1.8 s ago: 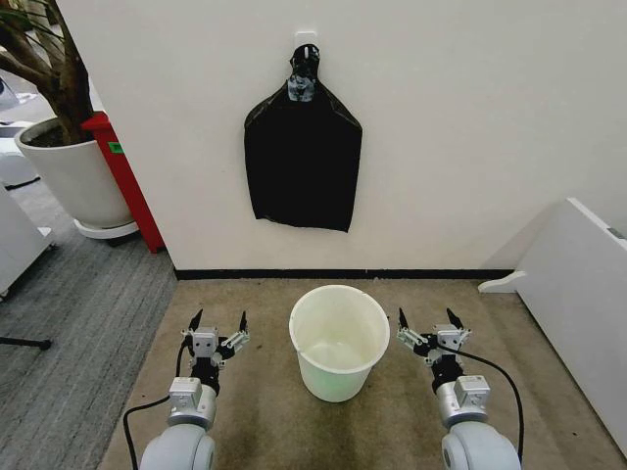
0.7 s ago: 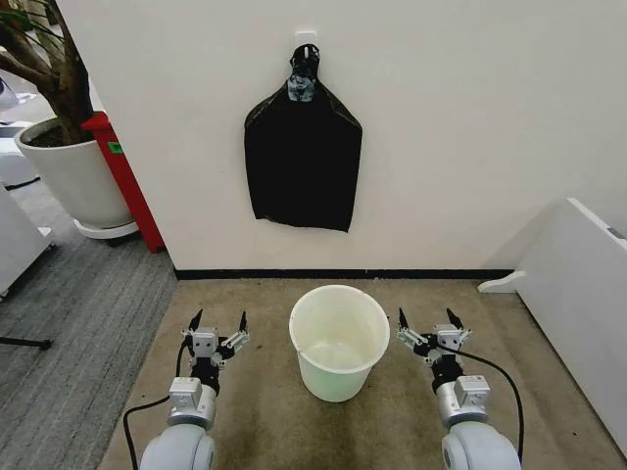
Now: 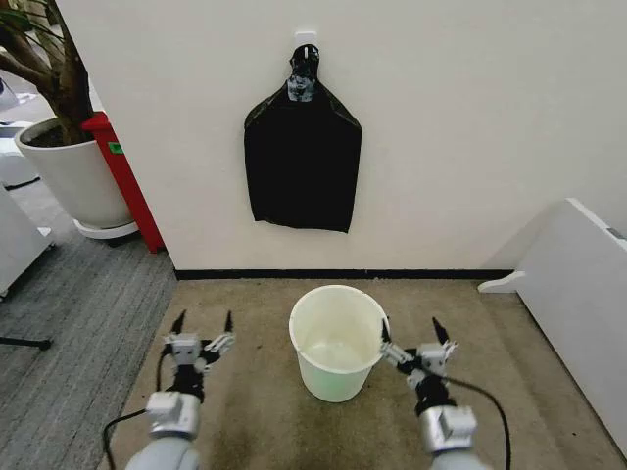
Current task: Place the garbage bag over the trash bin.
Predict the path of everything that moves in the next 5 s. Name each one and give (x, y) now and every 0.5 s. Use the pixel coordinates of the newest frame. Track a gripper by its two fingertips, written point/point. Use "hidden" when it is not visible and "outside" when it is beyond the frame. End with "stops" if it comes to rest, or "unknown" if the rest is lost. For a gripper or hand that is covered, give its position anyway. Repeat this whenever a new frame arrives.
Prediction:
robot's left gripper: (185, 313)/(228, 313) (143, 314)/(192, 309) (144, 298)/(189, 293) (145, 294)/(188, 289) (152, 310)/(194, 304) (154, 319)/(196, 312) stops
robot's right gripper: (429, 316)/(386, 319) (435, 294)/(387, 303) (445, 273)/(398, 281) (431, 206)/(387, 212) (350, 148)/(311, 157) (341, 95)/(300, 98) (316, 81)/(276, 78) (321, 83)/(283, 79) (319, 86)/(285, 83) (312, 86)/(297, 85) (311, 77)/(311, 77)

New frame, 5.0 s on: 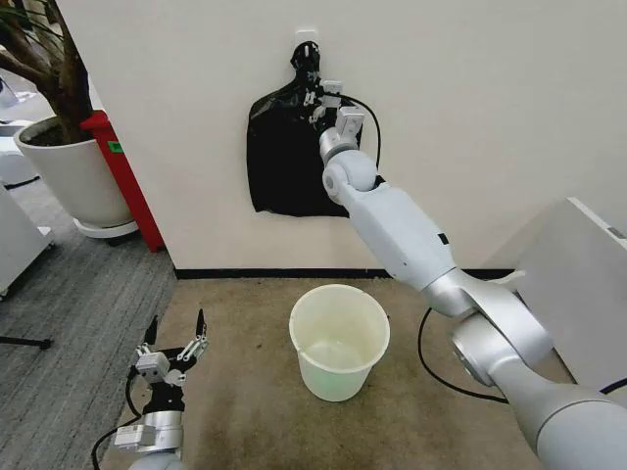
robot's right gripper: (311, 77)/(311, 77) (306, 88)/(306, 88) (305, 108)/(305, 108) (305, 122)/(305, 122) (304, 146)/(304, 146) (306, 175)/(305, 175) (305, 198)/(305, 198) (310, 216)/(309, 216) (312, 235)/(312, 235) (312, 246)/(312, 246) (313, 250)/(313, 250)

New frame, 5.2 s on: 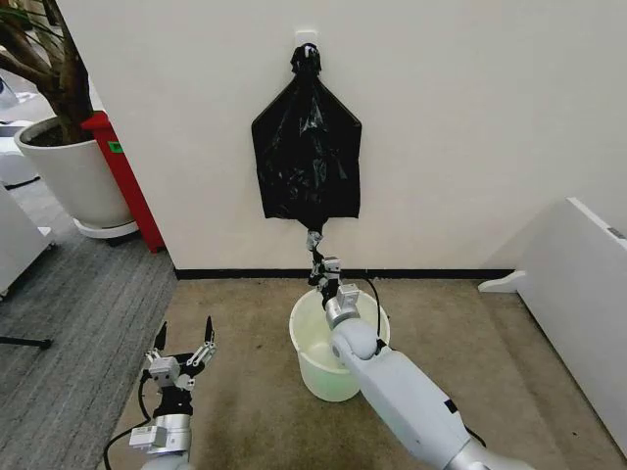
robot's right gripper: (314, 251)/(314, 251) (344, 239)/(329, 241) (365, 164)/(322, 173) (314, 132)/(271, 140) (311, 135)/(272, 137) (316, 139)/(292, 141) (304, 139)/(298, 138) (295, 135)/(295, 135) (299, 135)/(299, 135) (300, 138)/(297, 138) (301, 137)/(276, 134)

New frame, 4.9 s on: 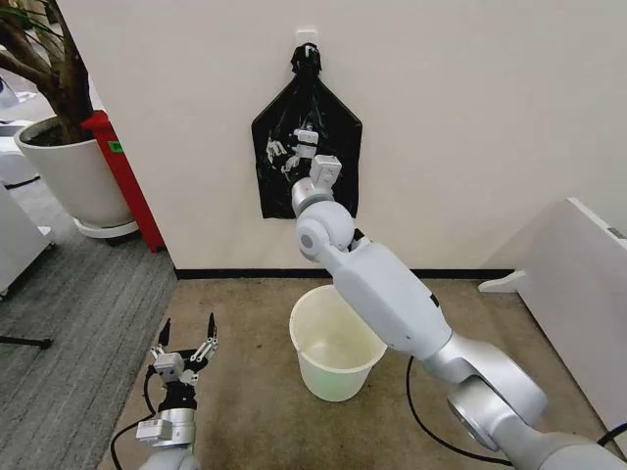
robot's left gripper: (169, 321)/(209, 316) (166, 320)/(207, 315) (169, 322)/(209, 317) (169, 323)/(210, 318) (168, 323)/(209, 318) (169, 323)/(209, 318) (169, 319)/(209, 314) (162, 270)/(199, 263) (172, 143)/(200, 132) (237, 126)/(269, 117) (275, 128)/(308, 120)
robot's right gripper: (293, 133)/(274, 130) (314, 149)/(279, 143) (315, 144)/(280, 137) (330, 136)/(304, 130) (321, 135)/(315, 133) (312, 136)/(312, 136) (299, 138)/(298, 138) (317, 125)/(317, 125) (321, 138)/(321, 138) (315, 116)/(314, 116) (315, 119)/(315, 119)

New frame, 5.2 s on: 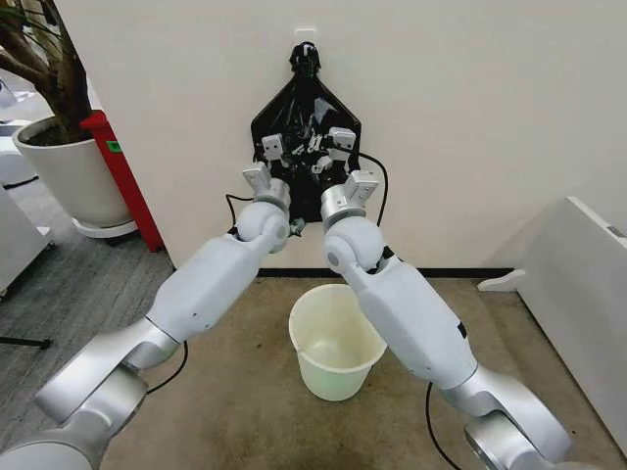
black plastic garbage bag: (307, 159) (314, 158) (314, 158) (304, 156) (294, 153) (291, 159) stops
robot's left gripper: (280, 138)/(313, 131) (292, 147)/(320, 144) (302, 141)/(311, 140) (269, 137)/(269, 137) (237, 120)/(237, 120) (232, 135)/(232, 135) (236, 140)/(236, 140) stops
robot's right gripper: (317, 118)/(317, 118) (316, 115)/(316, 115) (324, 116)/(324, 116) (315, 121)/(315, 121) (316, 117)/(316, 117) (336, 132)/(335, 132) (336, 129)/(335, 129) (324, 114)/(297, 112) (349, 131)/(307, 126) (340, 129)/(302, 125) (328, 126)/(311, 124)

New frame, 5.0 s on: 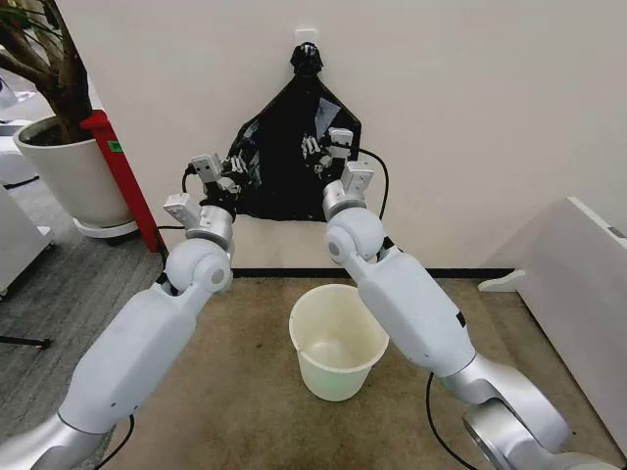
black plastic garbage bag: (292, 159) (292, 159) (292, 161) (308, 181) (328, 206) (346, 228) (362, 246) (364, 260) (357, 274) (350, 283) (342, 292)
robot's left gripper: (238, 142)/(238, 142) (236, 142)/(236, 142) (235, 145)/(235, 145) (253, 182)/(253, 182) (273, 177)/(273, 177) (291, 198)/(292, 198) (302, 216)/(303, 216) (311, 236)/(311, 236) (304, 255)/(304, 255) (286, 263)/(286, 263) (284, 285)/(285, 285)
robot's right gripper: (328, 126)/(311, 124) (319, 126)/(318, 126) (322, 127)/(322, 127) (351, 165)/(350, 165) (377, 150)/(377, 150) (394, 150)/(394, 150) (403, 156)/(403, 156) (404, 173)/(404, 173) (383, 205)/(383, 205) (366, 219)/(366, 219) (365, 248)/(365, 248)

